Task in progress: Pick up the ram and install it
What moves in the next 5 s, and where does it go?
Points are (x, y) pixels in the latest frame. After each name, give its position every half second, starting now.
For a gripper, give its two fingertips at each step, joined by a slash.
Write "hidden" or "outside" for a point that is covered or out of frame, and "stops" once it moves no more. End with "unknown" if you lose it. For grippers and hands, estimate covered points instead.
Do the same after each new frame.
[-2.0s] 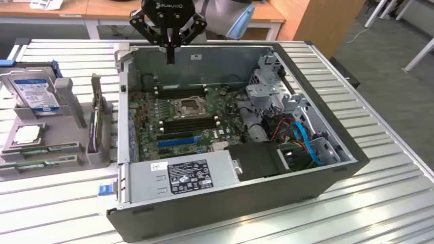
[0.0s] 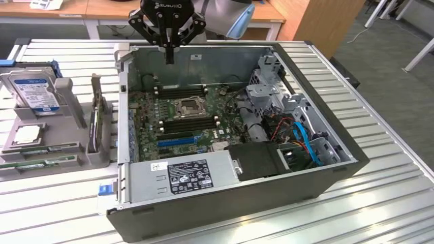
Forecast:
black Robotiq gripper: (167, 63)/(172, 63) (163, 63)/(168, 63) (159, 63)/(163, 63) (155, 63)/(159, 63) (150, 64)/(154, 64) (146, 64)/(151, 64) (142, 64)/(146, 64) (138, 64)/(142, 64) (134, 64)/(139, 64) (132, 64)/(136, 64) (129, 64)/(133, 64)

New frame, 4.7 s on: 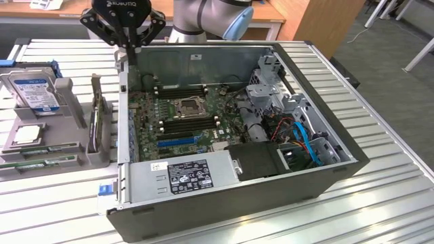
black Robotiq gripper: (131, 64)/(135, 64) (128, 64)/(132, 64) (125, 64)/(130, 64) (121, 65)/(126, 64) (117, 65)/(123, 64) (113, 65)/(118, 65) (109, 65)/(115, 65) (104, 65)/(110, 65) (99, 65)/(105, 65) (94, 66)/(99, 65) (88, 66)/(94, 66)

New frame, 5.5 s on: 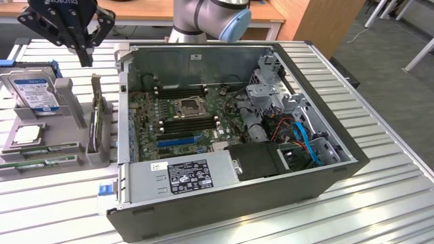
black Robotiq gripper: (84, 66)/(89, 66) (79, 66)/(85, 66) (75, 66)/(80, 66) (70, 66)/(76, 66) (65, 66)/(71, 66) (60, 67)/(65, 66) (54, 67)/(60, 66) (48, 67)/(55, 67) (43, 67)/(50, 67) (38, 67)/(45, 67) (33, 67)/(40, 67)

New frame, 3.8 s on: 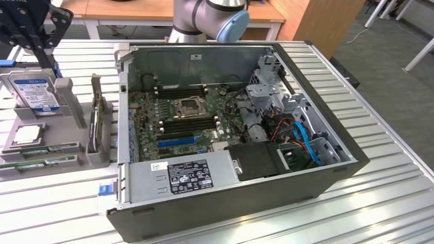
black Robotiq gripper: (45, 67)/(52, 67) (40, 67)/(47, 67) (35, 67)/(42, 67) (30, 68)/(37, 67) (25, 68)/(32, 67) (20, 68)/(26, 68) (14, 68)/(22, 68) (9, 68)/(17, 68) (5, 68)/(12, 68) outside outside

